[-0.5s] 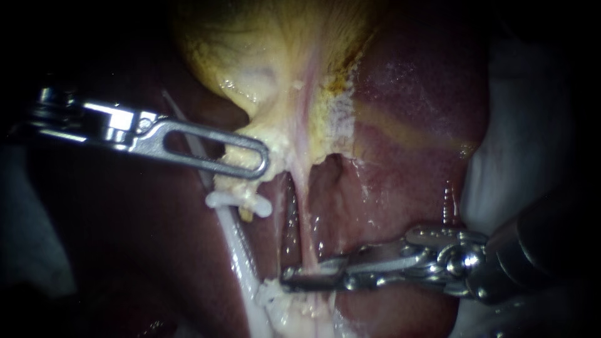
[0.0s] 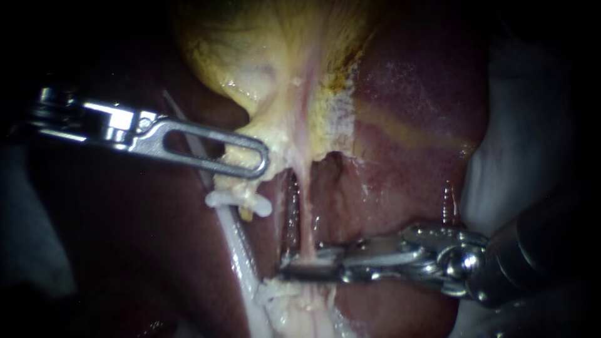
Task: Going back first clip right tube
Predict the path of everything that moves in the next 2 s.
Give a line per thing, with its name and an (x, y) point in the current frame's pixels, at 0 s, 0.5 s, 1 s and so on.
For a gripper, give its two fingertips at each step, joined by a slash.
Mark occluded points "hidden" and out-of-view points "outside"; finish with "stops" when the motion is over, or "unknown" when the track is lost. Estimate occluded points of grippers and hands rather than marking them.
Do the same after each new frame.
right gripper: (284, 262)/(279, 272) (307, 233)/(295, 284) (339, 210)/(331, 271) (356, 173)/(349, 238) (366, 150)/(361, 219)

